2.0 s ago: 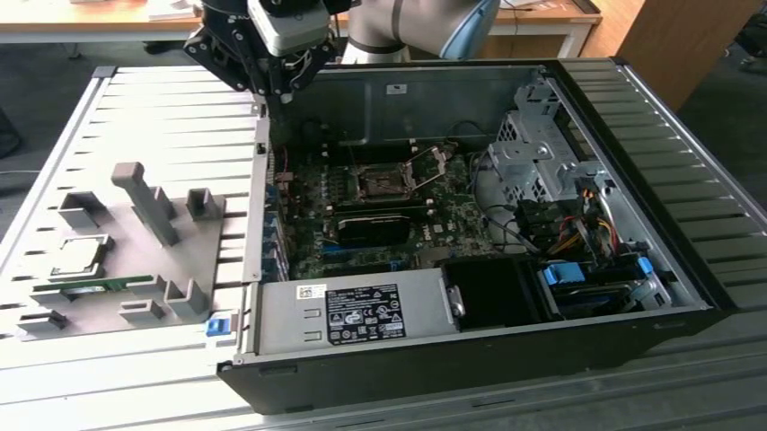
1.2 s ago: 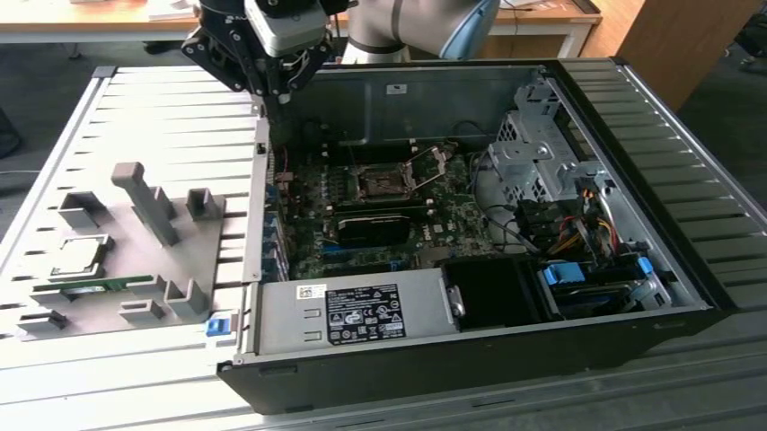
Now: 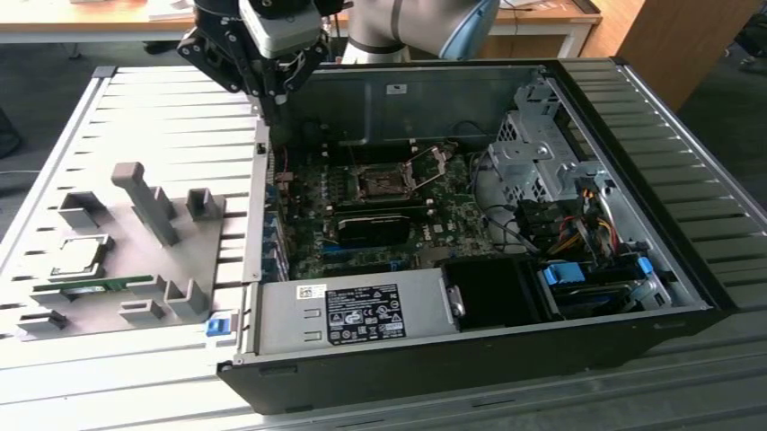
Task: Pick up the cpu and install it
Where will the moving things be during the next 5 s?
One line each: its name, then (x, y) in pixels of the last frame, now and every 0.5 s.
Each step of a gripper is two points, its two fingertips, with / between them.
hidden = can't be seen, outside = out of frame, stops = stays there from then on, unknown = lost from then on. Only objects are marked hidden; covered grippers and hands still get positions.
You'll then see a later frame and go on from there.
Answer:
gripper: (277, 135)/(276, 135) (274, 135)/(274, 135) (271, 136)/(270, 136) (268, 136)/(268, 137) (266, 137)/(266, 137) (265, 138)/(264, 138) (263, 138)/(262, 138) (261, 138)/(261, 138) stops

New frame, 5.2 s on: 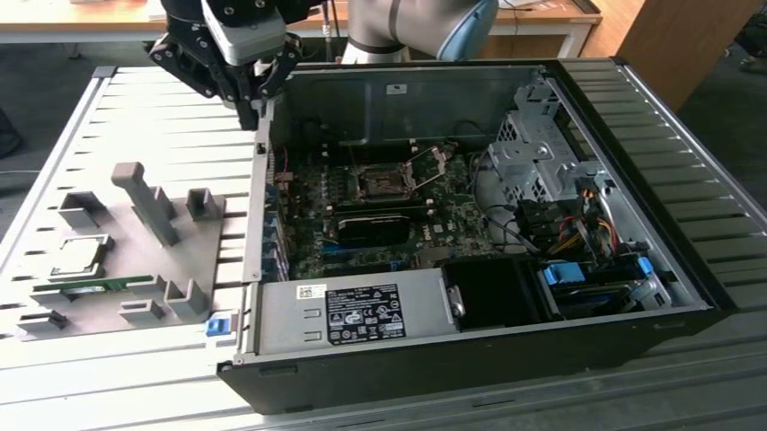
gripper: (255, 140)/(254, 140) (253, 141)/(252, 141) (251, 141)/(250, 141) (249, 142)/(248, 142) (247, 142)/(247, 142) (245, 143)/(245, 143) (243, 143)/(243, 143) (242, 144)/(241, 144) (239, 144)/(239, 144) stops

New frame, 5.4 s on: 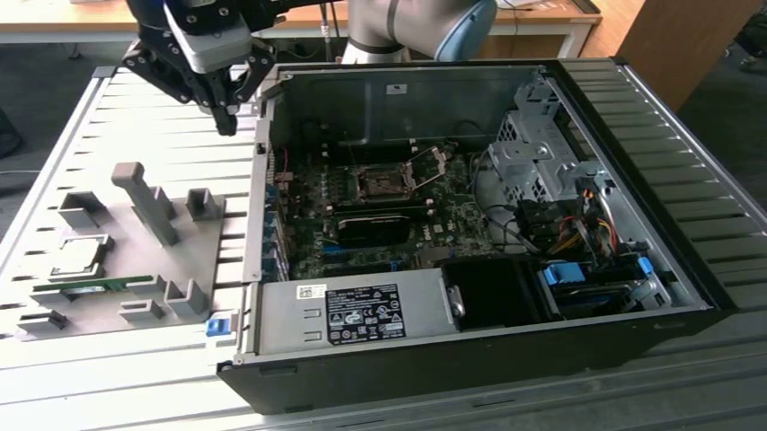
gripper: (233, 146)/(232, 146) (231, 146)/(230, 146) (229, 147)/(228, 147) (226, 147)/(226, 147) (224, 148)/(224, 148) (223, 148)/(222, 148) (220, 149)/(220, 149) (218, 149)/(218, 149) (216, 150)/(216, 150) stops

